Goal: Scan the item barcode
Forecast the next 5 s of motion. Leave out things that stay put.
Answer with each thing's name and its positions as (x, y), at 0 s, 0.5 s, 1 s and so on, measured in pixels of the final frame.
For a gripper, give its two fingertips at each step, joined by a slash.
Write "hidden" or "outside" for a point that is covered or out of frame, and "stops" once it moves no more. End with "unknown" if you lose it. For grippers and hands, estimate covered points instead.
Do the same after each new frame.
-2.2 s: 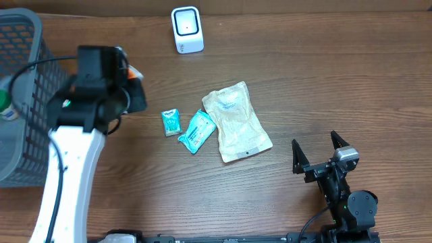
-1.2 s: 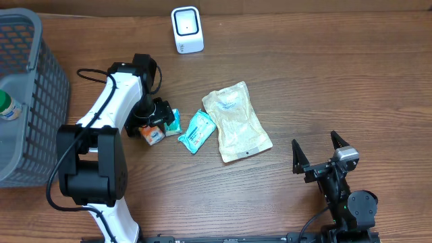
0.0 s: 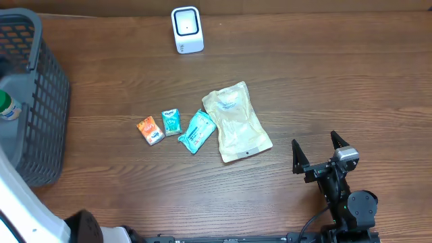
robot's left gripper: outside outside outside outside/(2, 96) outside/(6, 97) outside/(8, 94) outside/(11, 100) outside/(10, 100) outside outside (0, 52)/(25, 36)

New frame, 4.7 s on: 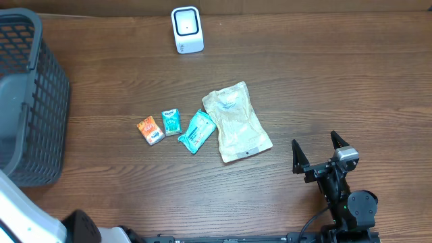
jar with green lid: hidden hidden (115, 122) (115, 122) (115, 122) (115, 122) (115, 122) (115, 122) (117, 123) (117, 123) (125, 118)
robot's left gripper: outside (11, 51)/(36, 35) (46, 51)/(74, 38) (104, 75)/(132, 70) (116, 93)/(142, 89) (119, 109)/(142, 104) (108, 116)/(133, 109) (105, 126)/(130, 118) (103, 129)/(127, 121) (110, 132)/(132, 125) (116, 134)/(135, 127)

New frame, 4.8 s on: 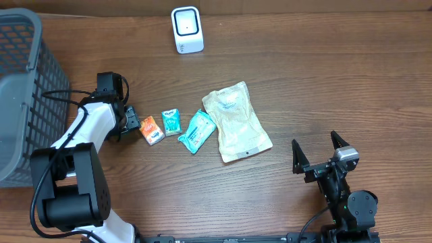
jar with green lid: (117, 123) (137, 110) (169, 102) (183, 97) (192, 93) (201, 88) stops
robot's left gripper: (112, 132)/(131, 125) (134, 123)/(151, 113) (173, 111)/(178, 91) (198, 93)/(196, 72) (211, 98)/(208, 80) (212, 100)/(207, 70) (204, 97)/(200, 66) (199, 102)/(198, 69) (166, 85)/(186, 65) (116, 101)/(153, 97) (137, 94)/(169, 104)

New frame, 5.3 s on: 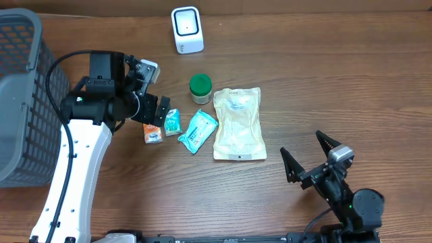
jar with green lid: (200, 88) (200, 88) (200, 88) (200, 88) (200, 88) (200, 88) (200, 88) (201, 88) (204, 87) (207, 87) (209, 87)
robot's left gripper: (135, 97)/(168, 107) (111, 87)/(146, 93) stops
robot's right gripper: (283, 149)/(315, 131) (283, 130)/(314, 114) (272, 103)/(297, 96) (236, 83)/(266, 77) (203, 69)/(232, 52) (189, 85)/(210, 62) (190, 90)/(209, 69) (190, 94)/(209, 74) (196, 87)/(211, 77) (201, 82)/(220, 85) (197, 83)/(225, 85)

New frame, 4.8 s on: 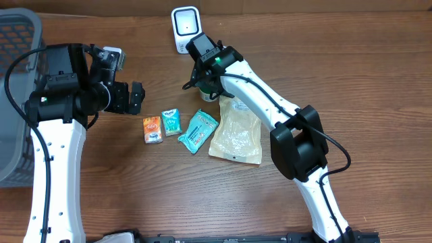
robot's right gripper: (200, 81)/(226, 88) (192, 88)/(218, 71) (204, 91)/(222, 67) (197, 102)/(214, 78) (194, 94)/(212, 70) (193, 94)/(211, 72) (191, 90)/(211, 75) (196, 89)/(211, 80) (200, 89)/(223, 89) (194, 89)/(220, 73) (199, 100)/(219, 79)

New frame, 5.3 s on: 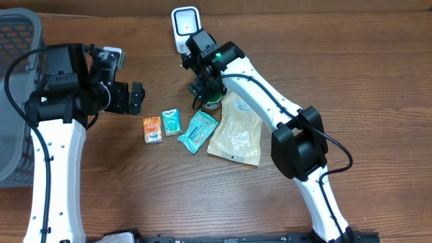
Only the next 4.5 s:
jar with green lid: (212, 95) (213, 95) (206, 92) (202, 75) (204, 54) (187, 47) hidden hidden hidden (187, 10)
robot's right gripper: (201, 95)/(216, 79) (204, 93)/(216, 81) (199, 89)/(212, 79) (204, 52)/(211, 49) (205, 48)/(212, 44) (181, 37)/(191, 21) (178, 4)/outside (182, 9)/outside (186, 19)/(187, 2) (187, 19)/(186, 2)

